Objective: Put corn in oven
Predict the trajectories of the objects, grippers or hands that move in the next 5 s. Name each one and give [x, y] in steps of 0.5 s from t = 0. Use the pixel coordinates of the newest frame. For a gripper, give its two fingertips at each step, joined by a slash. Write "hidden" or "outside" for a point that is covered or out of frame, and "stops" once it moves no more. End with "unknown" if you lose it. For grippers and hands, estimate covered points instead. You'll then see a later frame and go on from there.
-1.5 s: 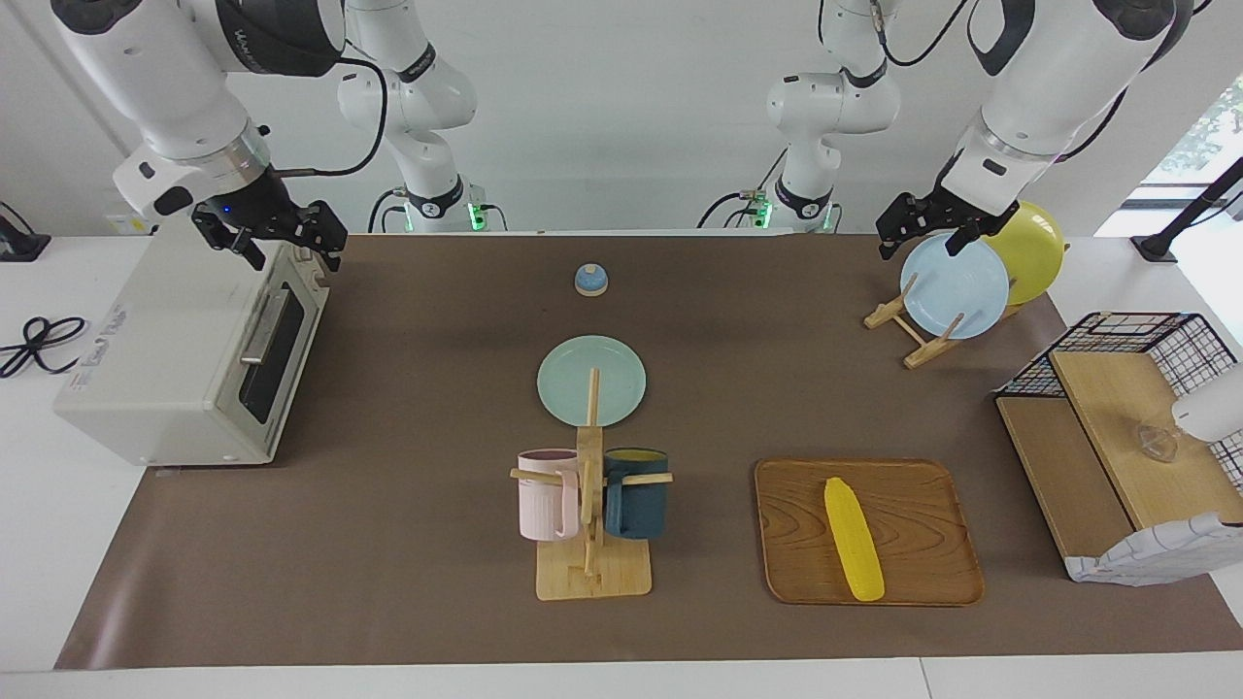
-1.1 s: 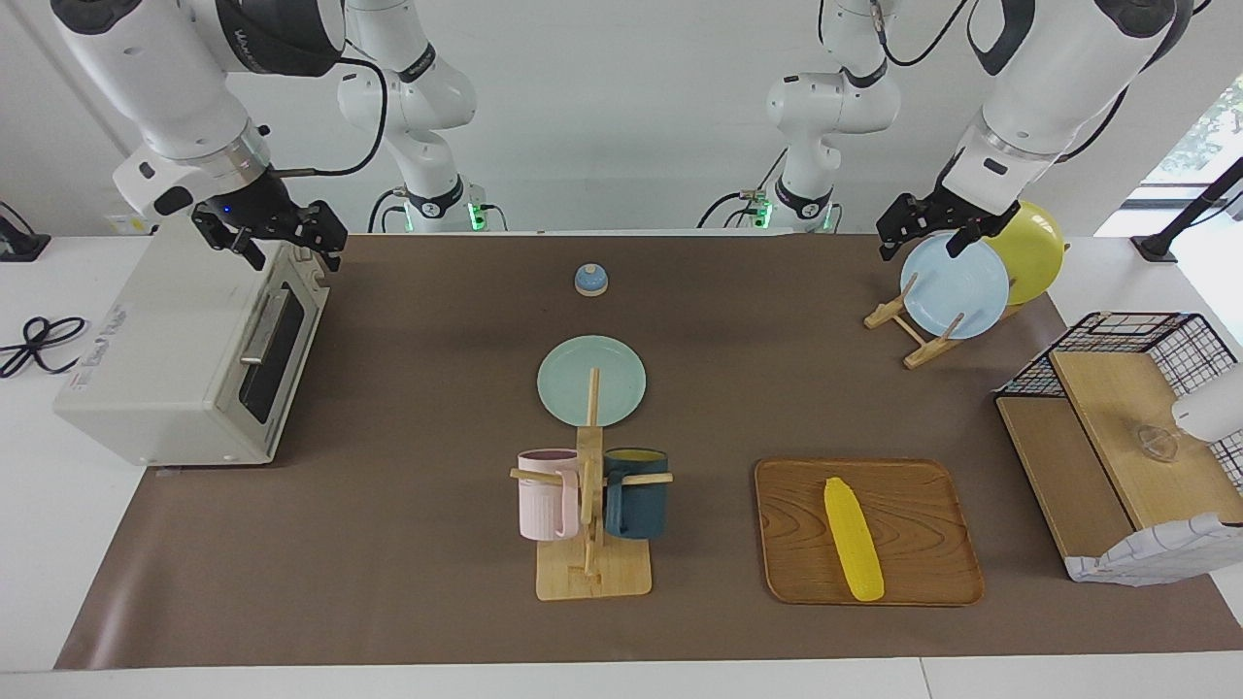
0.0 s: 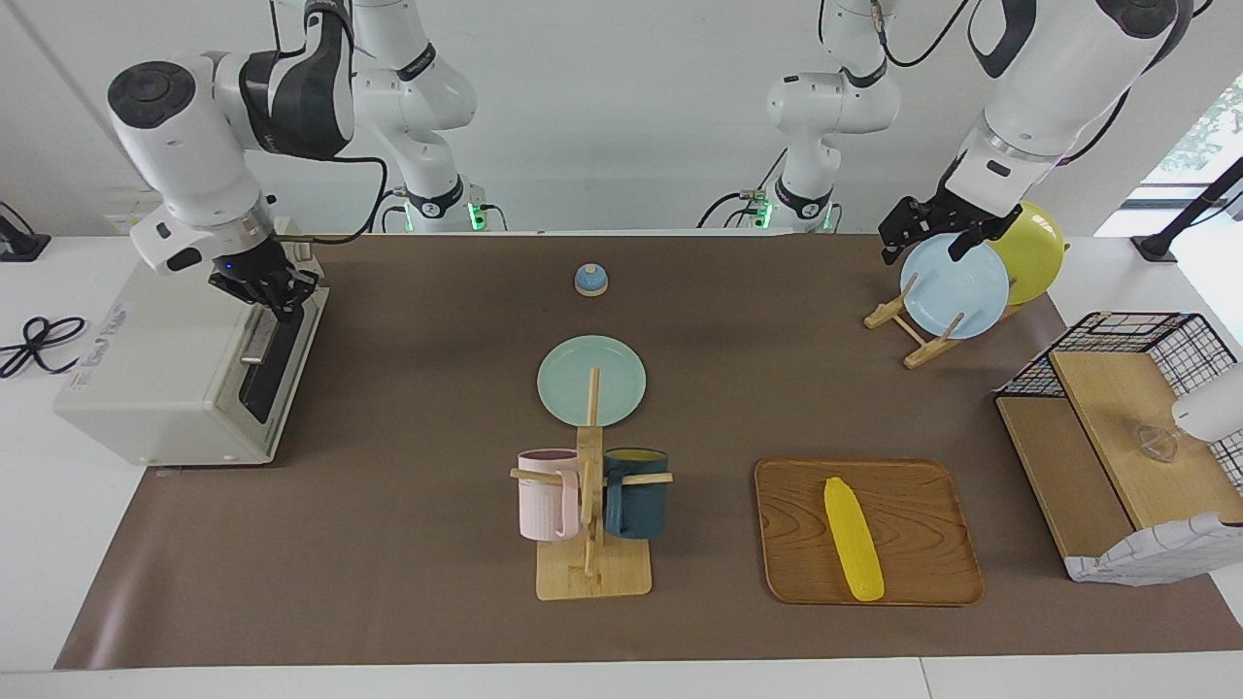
yellow corn cob: [853, 538] [853, 538] [853, 538] [853, 538] [853, 538] [853, 538] [853, 538] [853, 538] [803, 479] [747, 412] [692, 345]
oven door with glass window: [276, 357] [276, 357] [276, 357] [289, 358] [325, 371] [338, 381] stops
robot's left gripper: [895, 257]/[956, 253] [893, 288]/[955, 284] [869, 400]/[927, 395] [829, 491]/[886, 488] [824, 508]/[881, 508] [823, 521]/[878, 521] [824, 536]/[880, 536] [826, 541]/[878, 541] [838, 533]/[870, 533] [826, 428]/[860, 429] [678, 331]/[711, 332]
robot's right gripper: [284, 317]/[284, 317] [269, 322]/[270, 322] [263, 320]/[263, 320] [308, 329]/[308, 329] [376, 368]/[377, 368] [393, 387]/[394, 387] [411, 387]/[411, 387] [421, 386]/[422, 386] stops

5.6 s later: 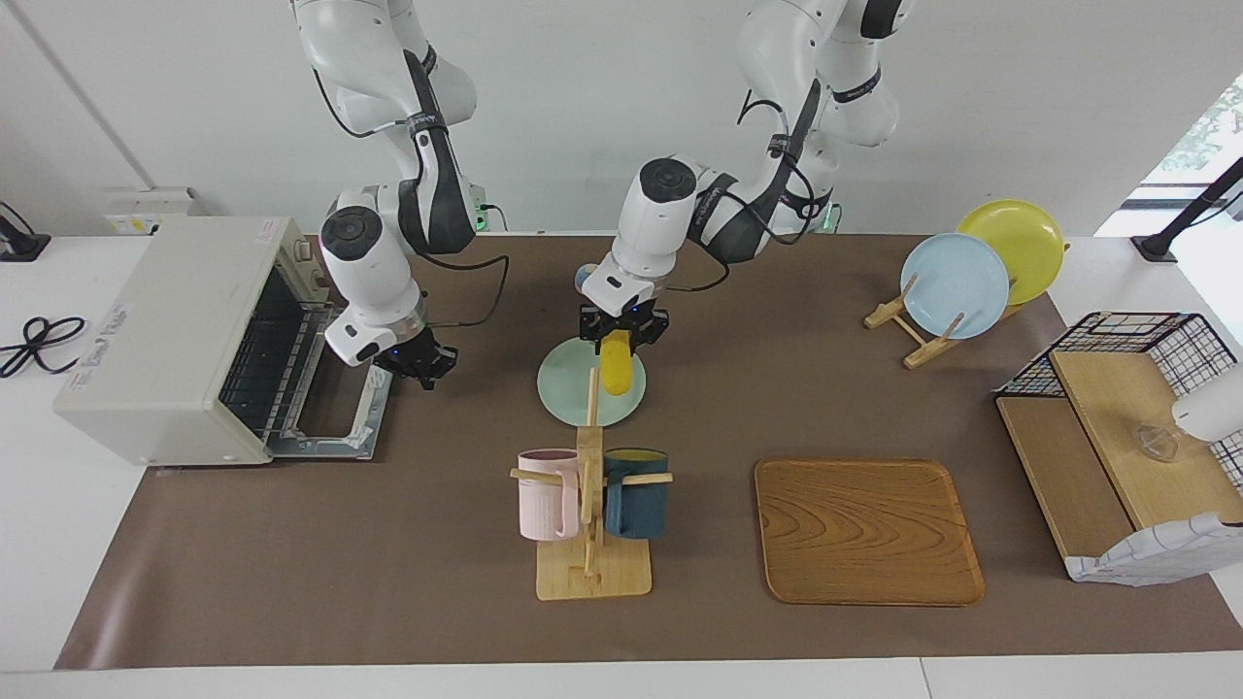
yellow corn cob: [616, 355] [600, 371] [592, 379] [599, 379] [597, 379] [596, 379] [596, 373] [575, 358] [486, 343] [339, 346] [261, 367]
pale green plate: [590, 381] [590, 381] [590, 381] [590, 381] [590, 381] [590, 381] [591, 377] [577, 365] [503, 353] [358, 353] [280, 373]
robot's left gripper: [596, 353]/[626, 354] [577, 370]/[606, 371] [572, 370]/[618, 372] [649, 362]/[703, 359] [800, 353]/[858, 347] [852, 290]/[912, 286] [853, 267]/[913, 263] [865, 264]/[924, 261] [867, 262]/[927, 259] stops
robot's right gripper: [428, 387]/[428, 387] [428, 387]/[428, 387] [428, 387]/[428, 387] [437, 378]/[462, 379] [556, 344]/[592, 342] [646, 374]/[674, 375] [635, 374]/[657, 375] [636, 369]/[638, 369] [556, 351]/[557, 351] [415, 342]/[416, 342] [318, 359]/[319, 359]

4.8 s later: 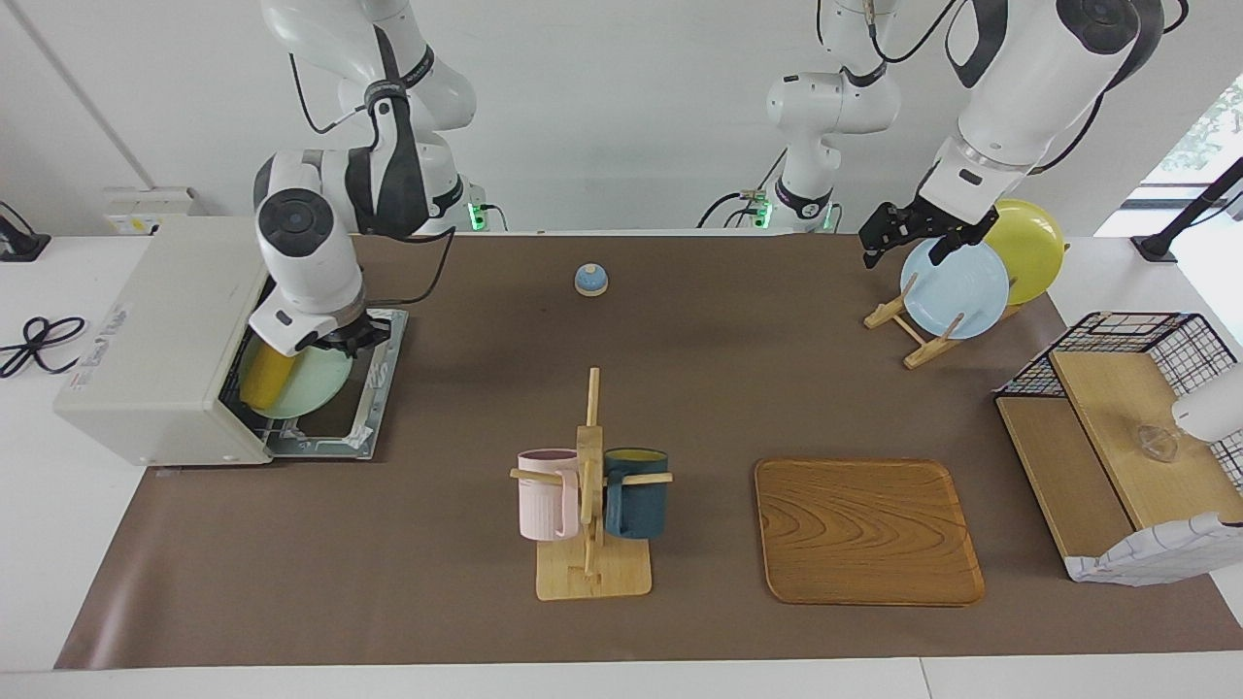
pale green plate: [295, 371] [265, 374] [274, 369] [276, 369] [276, 368] [276, 367] [276, 367] [272, 365] [240, 365] stops
oven door with glass window: [340, 382] [340, 382] [340, 382] [340, 382] [340, 382] [340, 382] [340, 382] [336, 379] [285, 361] [274, 357] [274, 357]
robot's right gripper: [349, 354]/[351, 354] [319, 361]/[320, 361] [321, 358]/[331, 358] [331, 351]/[351, 349] [407, 376]/[408, 376] [405, 389]/[406, 389] [407, 389]/[407, 389] [389, 378]/[390, 378] [295, 338]/[297, 338] [263, 329]/[271, 328] [266, 287]/[292, 283]

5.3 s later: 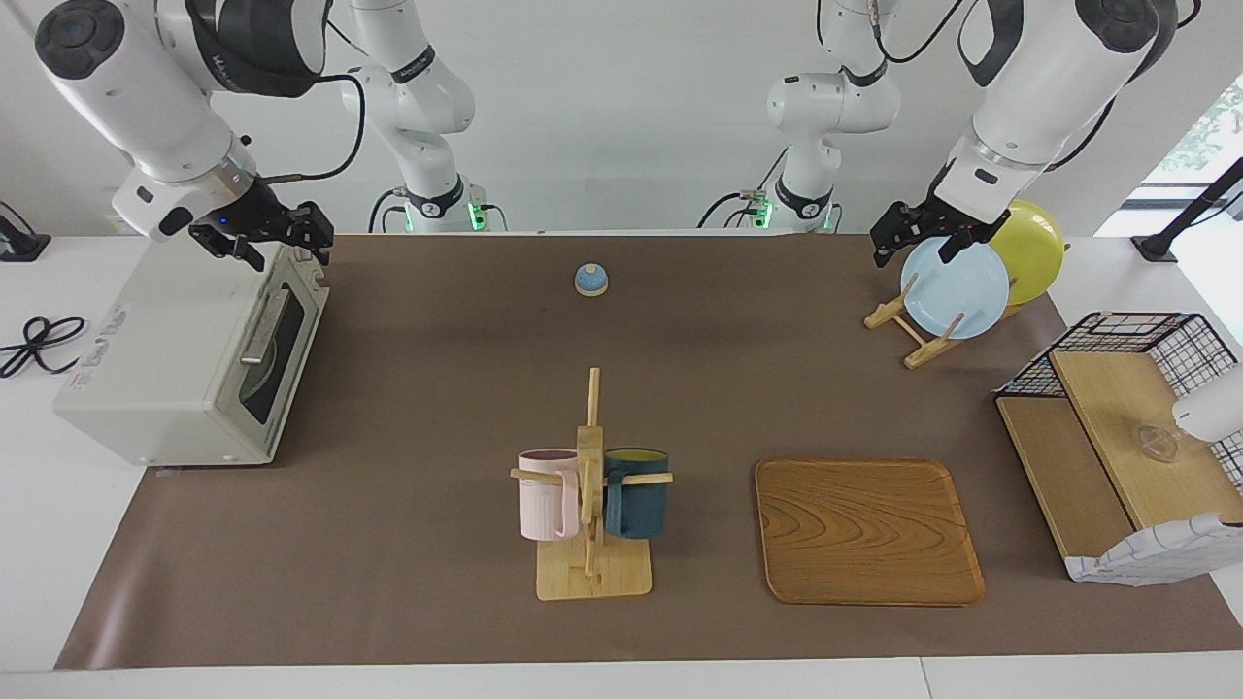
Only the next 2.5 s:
robot's right gripper: [264, 266]/[319, 260] [261, 268]/[330, 262] [272, 266]/[341, 259] [263, 265]/[332, 259] [240, 268]/[310, 264] [205, 260]/[276, 260]

